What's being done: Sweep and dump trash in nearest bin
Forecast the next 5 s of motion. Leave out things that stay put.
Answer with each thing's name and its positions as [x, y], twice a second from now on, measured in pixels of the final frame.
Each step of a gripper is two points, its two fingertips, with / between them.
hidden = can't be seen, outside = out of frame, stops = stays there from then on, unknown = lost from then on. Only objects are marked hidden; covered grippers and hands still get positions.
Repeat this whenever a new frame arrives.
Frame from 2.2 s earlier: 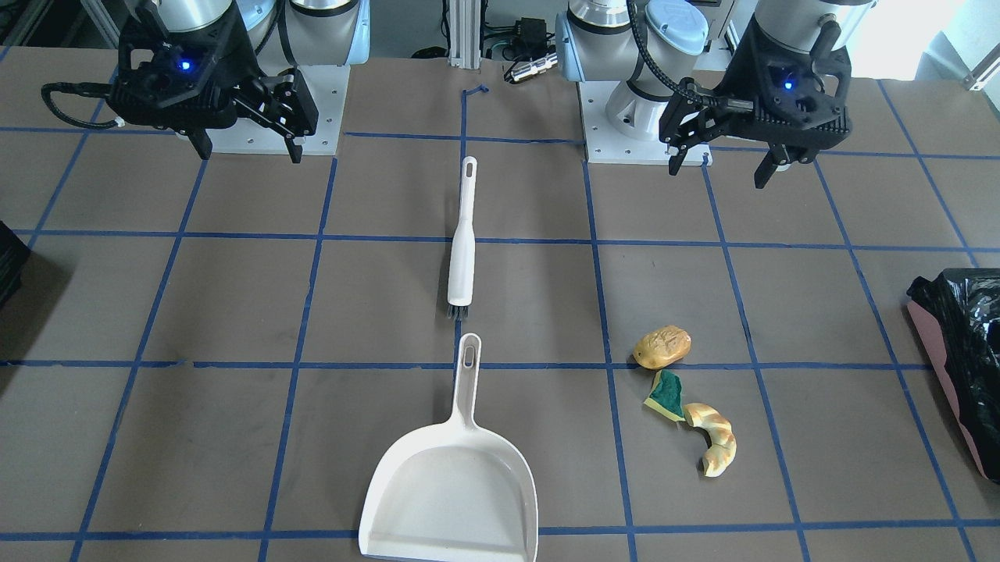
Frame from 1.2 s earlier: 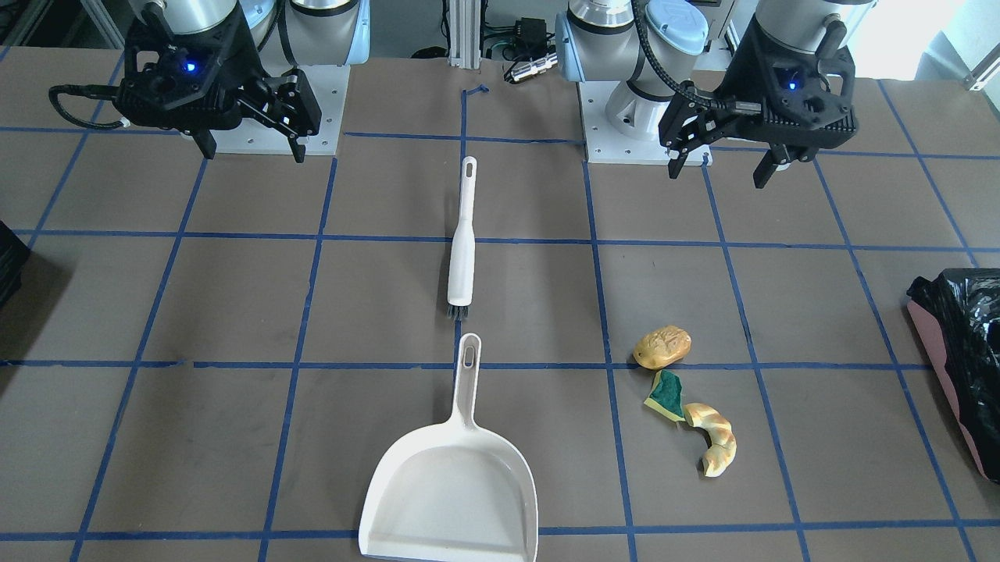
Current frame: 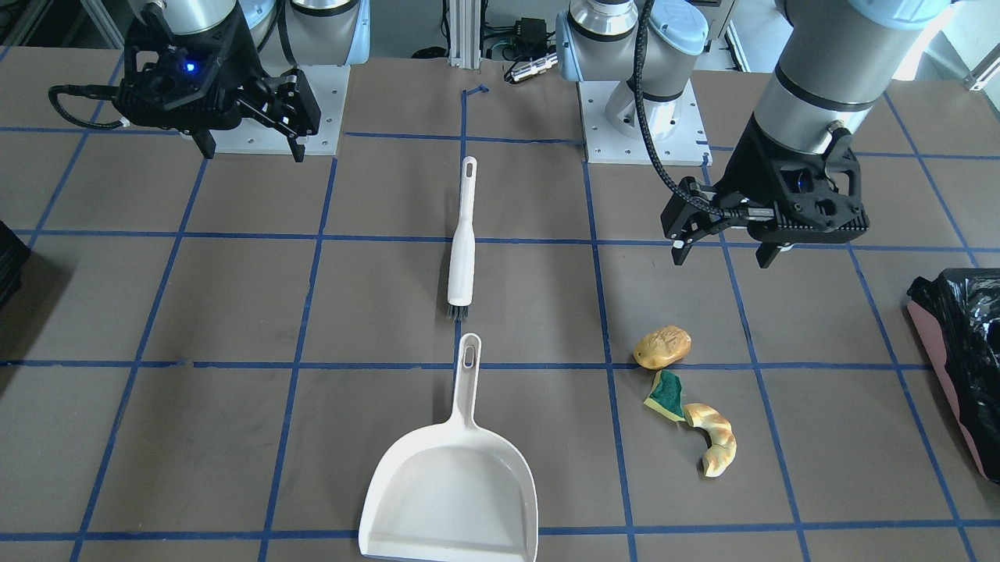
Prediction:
robot's left gripper: [755, 264]/[678, 262] [753, 276]/[676, 274] [732, 343]/[656, 343] [692, 415]/[614, 416] [593, 458]/[516, 454] [536, 429]/[463, 423] [514, 403]/[447, 397] [505, 386]/[443, 379] [495, 382]/[446, 377] [487, 376]/[444, 371] [481, 376]/[449, 372]
robot's right gripper: [294, 155]/[211, 150] [326, 149]/[246, 148] [432, 154]/[369, 158] [472, 172]/[419, 175] [488, 186]/[444, 188] [484, 188]/[445, 188] [477, 189]/[449, 188] [474, 187]/[460, 186] stops

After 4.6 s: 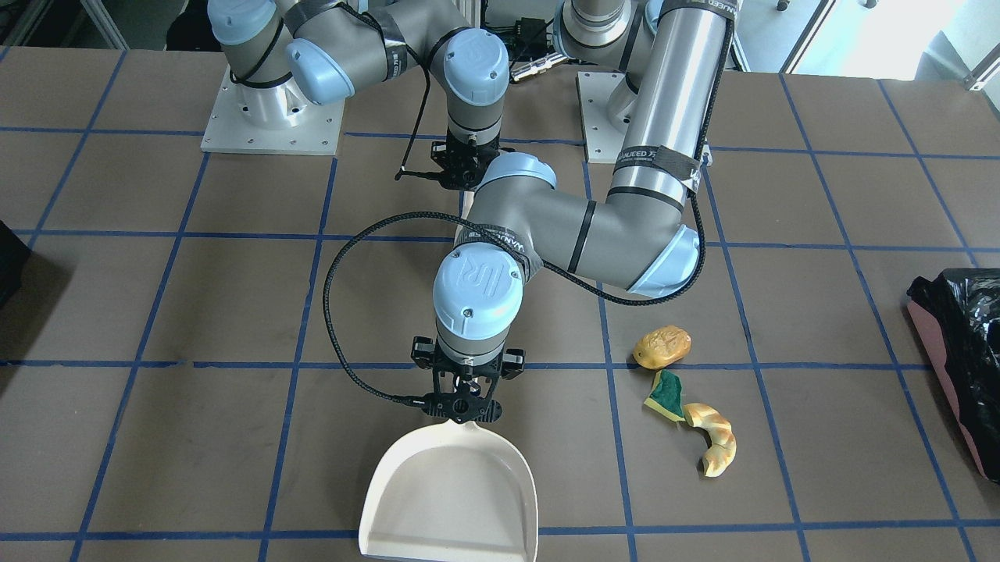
white hand brush: [462, 244] [462, 244] [462, 242] [463, 240] [458, 240] [446, 241] [441, 239] [437, 236] [453, 253] [475, 274] [497, 295]
white dustpan: [452, 479] [452, 479] [458, 481] [502, 483] [581, 475] [649, 452] [694, 430] [739, 408] [770, 403] [799, 402] [828, 401]
robot's left gripper: [487, 376]/[444, 371] [480, 376]/[450, 372] [480, 376]/[459, 373] [515, 376]/[492, 374] [625, 366]/[600, 359] [712, 354]/[687, 342] [782, 351]/[760, 334] [847, 342]/[829, 323] [906, 350]/[893, 328] [939, 375]/[929, 354] [957, 390]/[947, 369]
robot's right gripper: [477, 180]/[463, 179] [476, 181]/[462, 179] [476, 181]/[462, 180] [478, 180]/[464, 179] [481, 183]/[468, 180] [487, 192]/[475, 185] [489, 195]/[478, 186] [489, 195]/[478, 187] [497, 200]/[486, 191] [522, 222]/[511, 213] [555, 248]/[542, 240]

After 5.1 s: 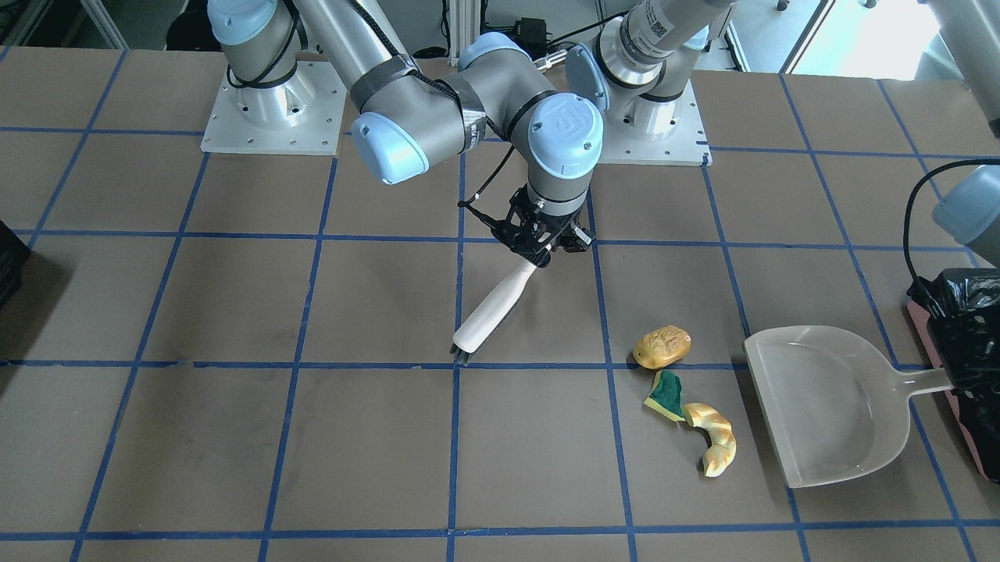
white hand brush: [502, 300] [567, 303] [629, 306] [640, 310] [672, 328] [713, 353] [714, 359] [702, 359] [676, 382] [655, 404] [679, 395]
white dustpan: [834, 401] [821, 400] [807, 399] [795, 394] stops
golden bread roll: [661, 347] [661, 347] [661, 347] [662, 347] [695, 348] [743, 351] [762, 351] [772, 351] stops
green and yellow sponge: [664, 397] [664, 397] [664, 396] [663, 395] [697, 400] [748, 407] [770, 413] [782, 419] [784, 420] [785, 420] [792, 417]
croissant: [716, 437] [716, 437] [715, 437] [712, 437] [717, 440] [726, 445] [728, 446] [728, 446] [728, 446] [731, 446] [749, 440]
robot's left gripper: [953, 393]/[943, 372] [928, 395]/[918, 375] [918, 394]/[910, 374] [900, 396]/[893, 376] stops
robot's right gripper: [565, 250]/[553, 242] [612, 253]/[598, 246] [668, 247]/[654, 241] [679, 251]/[665, 245] [688, 271]/[673, 267] [702, 278]/[687, 279] [722, 280]/[706, 283] [704, 270]/[688, 271] [671, 292]/[655, 288] [691, 328]/[675, 323] [705, 323]/[689, 324]

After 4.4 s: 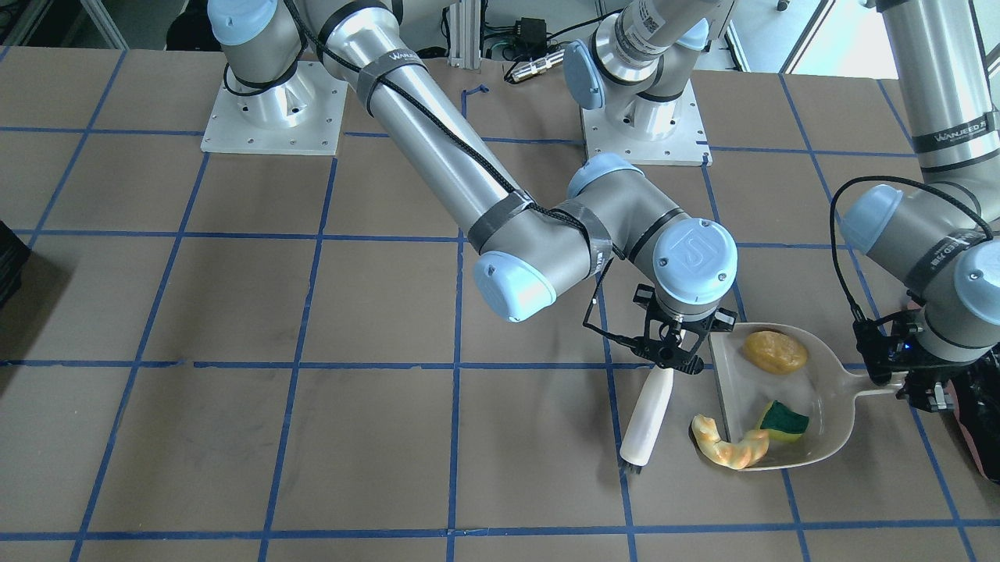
white hand brush: [652, 406] [675, 396] [699, 386] [722, 377] [636, 342] [545, 306] [471, 278] [465, 281] [460, 283] stops
white dustpan: [794, 393] [794, 393] [794, 393] [794, 393] [840, 377] [889, 360] [935, 346] [969, 341] [994, 337] hidden hidden
golden bread roll: [773, 351] [773, 351] [773, 351] [773, 351] [815, 333] [858, 315] [903, 301] [957, 308] [997, 314] hidden hidden
green and yellow sponge: [784, 420] [791, 417] [798, 415] [804, 412] [852, 395] [902, 377] [942, 362] hidden hidden hidden hidden
croissant: [728, 446] [746, 441] [764, 435] [782, 430] [831, 413] [880, 396] [920, 382] hidden hidden hidden hidden
robot's left gripper: [902, 395]/[894, 375] [902, 395]/[894, 375] [901, 395]/[894, 375] [901, 395]/[894, 376] [929, 389]/[919, 370] [996, 360]/[983, 340] outside outside outside outside outside
robot's right gripper: [686, 325]/[670, 319] [704, 327]/[688, 327] [705, 307]/[690, 312] [693, 286]/[678, 290] [613, 246]/[598, 246] [519, 216]/[505, 215] [477, 210]/[463, 208] [470, 212]/[456, 210] stops

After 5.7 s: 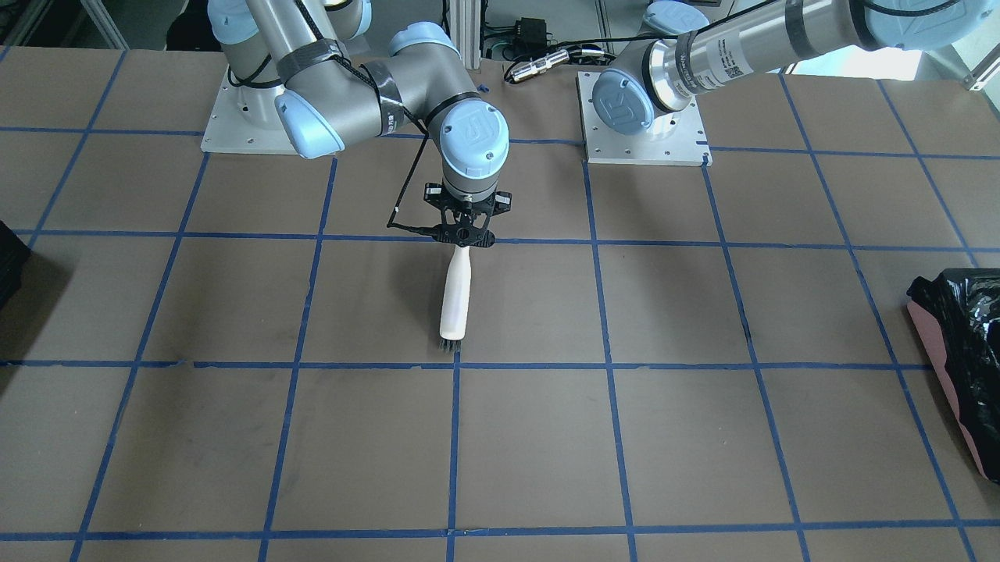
white dustpan: hidden hidden hidden hidden hidden [991, 429] [961, 474] [908, 505] [844, 527] [735, 504] [613, 464]
robot's left gripper: outside outside outside outside outside outside outside [992, 437]/[958, 424] [859, 434]/[829, 426] [729, 391]/[703, 385] [647, 348]/[623, 341]
robot's right gripper: [471, 216]/[455, 214] [486, 225]/[444, 220] [482, 223]/[424, 221] [428, 178]/[351, 172] [275, 160]/[190, 158] [253, 136]/[174, 134] [244, 147]/[152, 145] [245, 155]/[153, 153] stops

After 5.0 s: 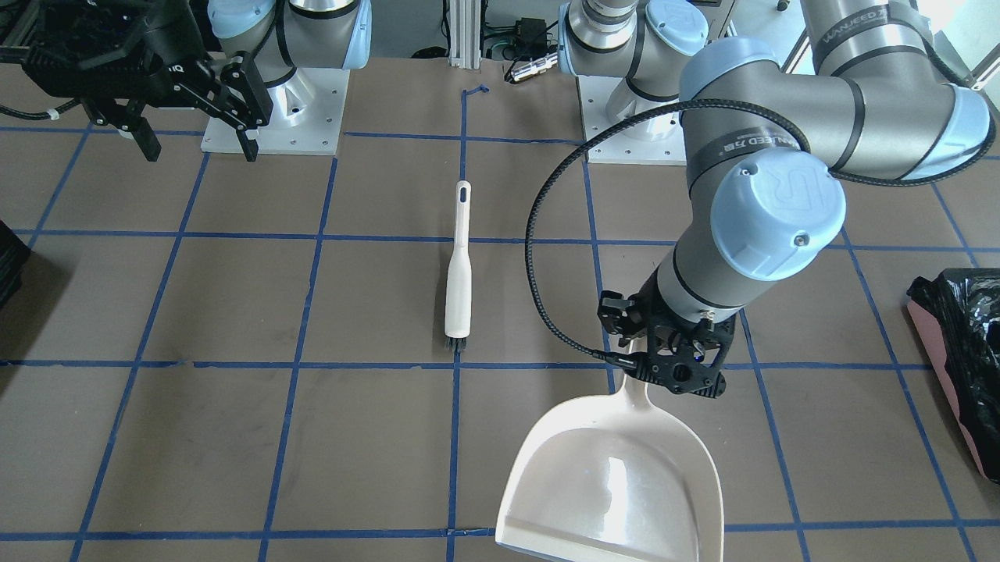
white dustpan: [616, 464] [567, 472] [519, 481] [485, 488] [468, 493] [461, 488] [455, 483] [448, 478] stops
robot's left gripper: [652, 349]/[627, 342] [571, 345]/[547, 341] [529, 365]/[506, 361] [499, 375]/[477, 372] [496, 383]/[474, 380] [493, 380]/[471, 378] [480, 372]/[458, 370] [470, 365]/[448, 363] [475, 362]/[454, 360] [482, 363]/[451, 360] [498, 359]/[436, 352]

